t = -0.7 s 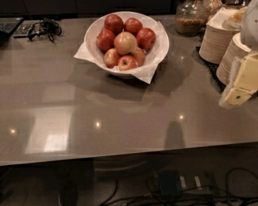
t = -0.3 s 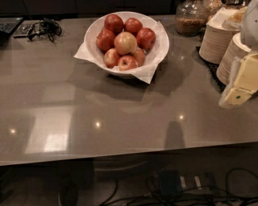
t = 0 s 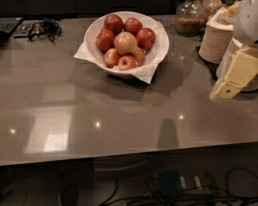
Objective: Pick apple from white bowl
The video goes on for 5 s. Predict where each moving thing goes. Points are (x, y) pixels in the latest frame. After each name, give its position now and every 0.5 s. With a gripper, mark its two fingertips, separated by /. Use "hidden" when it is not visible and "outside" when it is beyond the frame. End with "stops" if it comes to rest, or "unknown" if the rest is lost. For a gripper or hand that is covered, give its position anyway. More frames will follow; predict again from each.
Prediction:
robot gripper: (216, 99)/(218, 20) (183, 78)/(192, 6) (160, 64)/(173, 1) (142, 52)/(158, 0) (129, 50)/(144, 2) (128, 50)/(145, 7) (125, 52)/(143, 13) (122, 53)/(138, 19) (120, 54)/(135, 23) (118, 55)/(133, 26) (116, 56)/(131, 29)

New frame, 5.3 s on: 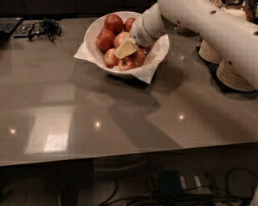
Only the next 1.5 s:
yellow-red apple: (125, 43) (125, 43) (123, 41) (121, 39)
robot gripper: (116, 57)/(129, 31) (117, 55)/(128, 34) (116, 54)/(126, 32) (114, 52)/(124, 30)

